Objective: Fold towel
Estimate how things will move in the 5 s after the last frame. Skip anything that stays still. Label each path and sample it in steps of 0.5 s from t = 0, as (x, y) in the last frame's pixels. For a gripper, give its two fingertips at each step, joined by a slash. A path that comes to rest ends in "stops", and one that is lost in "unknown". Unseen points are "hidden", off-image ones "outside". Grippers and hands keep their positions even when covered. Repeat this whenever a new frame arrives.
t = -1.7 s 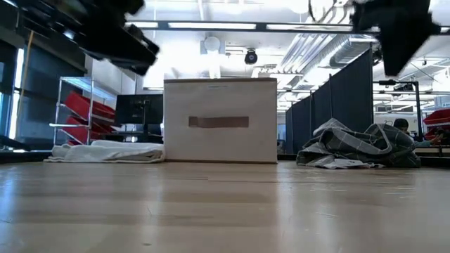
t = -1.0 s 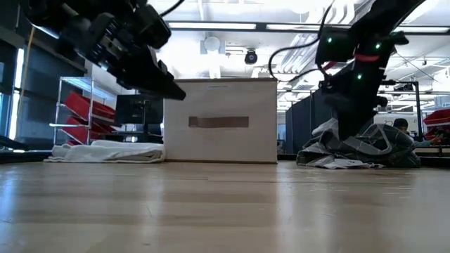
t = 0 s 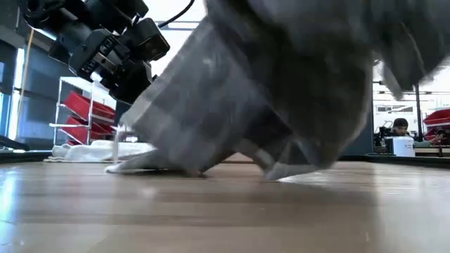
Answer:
grey checked kitchen towel: (281, 81) (303, 104) (325, 128) (340, 144) (345, 146) (345, 147) (345, 147) (326, 131) (304, 111) (314, 120) (323, 130)
left gripper: (163, 121)/(166, 102) (166, 121)/(167, 98) (169, 122)/(168, 94) (169, 125)/(167, 93) (163, 131)/(163, 97) (153, 138)/(158, 101) (142, 144)/(153, 105) (138, 147)/(151, 107) (136, 146)/(148, 109) (117, 143)/(134, 118) (98, 140)/(120, 126)
right gripper: outside outside outside outside outside outside (226, 150)/(239, 142) outside outside outside (388, 25)/(392, 21)

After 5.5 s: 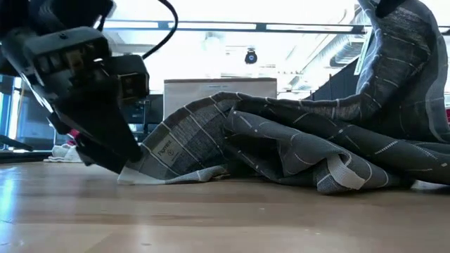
grey checked kitchen towel: (323, 130) (323, 130) (325, 128) (323, 91) (302, 105) (309, 134) (309, 138) (309, 139) (309, 143) (308, 145) (306, 147)
left gripper: (139, 160)/(122, 174) (159, 160)/(137, 171) (147, 155)/(141, 155) (156, 7)/(151, 10) (125, 44)/(122, 46) (117, 111)/(113, 114) (121, 110)/(118, 113) stops
right gripper: (378, 17)/(382, 14) (378, 17)/(382, 14) (375, 11)/(379, 8) outside outside outside (411, 77)/(397, 69) (432, 82)/(388, 72) (447, 109)/(402, 102) outside outside

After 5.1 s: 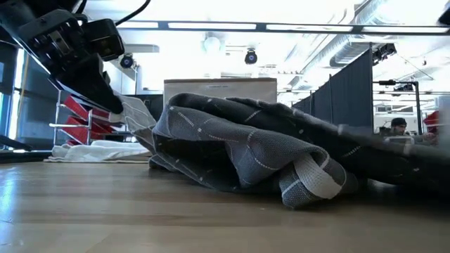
grey checked kitchen towel: (306, 148) (306, 149) (306, 149) (306, 151) (302, 141) (282, 114) (281, 88) (281, 67) (253, 46) (243, 49) (233, 53)
left gripper: (122, 110)/(118, 114) (120, 111)/(117, 115) (116, 114)/(112, 117) (110, 116)/(107, 120) (118, 110)/(115, 113) outside outside outside outside outside outside

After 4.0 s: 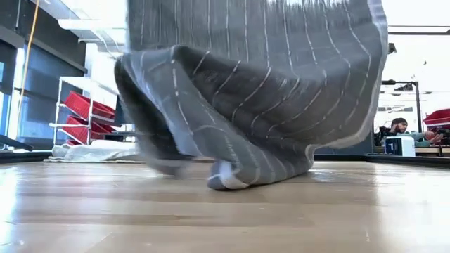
grey checked kitchen towel: (253, 46) (243, 49) (233, 53) (226, 58) (237, 68) (264, 83) (227, 66) (170, 80) (112, 94) (84, 99) (97, 97)

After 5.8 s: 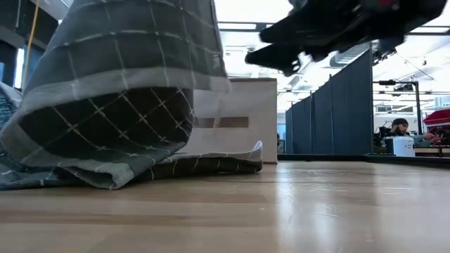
grey checked kitchen towel: (105, 105) (109, 104) (110, 104) (111, 105) (111, 106) (111, 107) (111, 107) (127, 106) (153, 106) (179, 105) (239, 118)
right gripper: (260, 35)/(245, 59) (215, 23)/(225, 54) (196, 34)/(212, 52) (199, 53)/(205, 67) (210, 64)/(204, 89) (213, 70)/(208, 92) (213, 72)/(214, 80) outside outside outside outside

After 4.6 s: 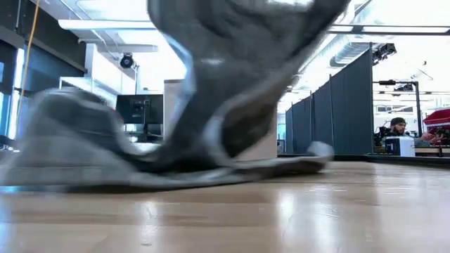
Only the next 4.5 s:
grey checked kitchen towel: (197, 105) (250, 121) (281, 131) (281, 132) (281, 133) (281, 134) (280, 137) (278, 142) stops
left gripper: outside outside (186, 72)/(191, 69) (173, 87)/(183, 85) (154, 104)/(170, 101) (131, 122)/(152, 116) (134, 114)/(149, 109) (121, 137)/(136, 131) (128, 137)/(132, 135) (148, 134)/(152, 131)

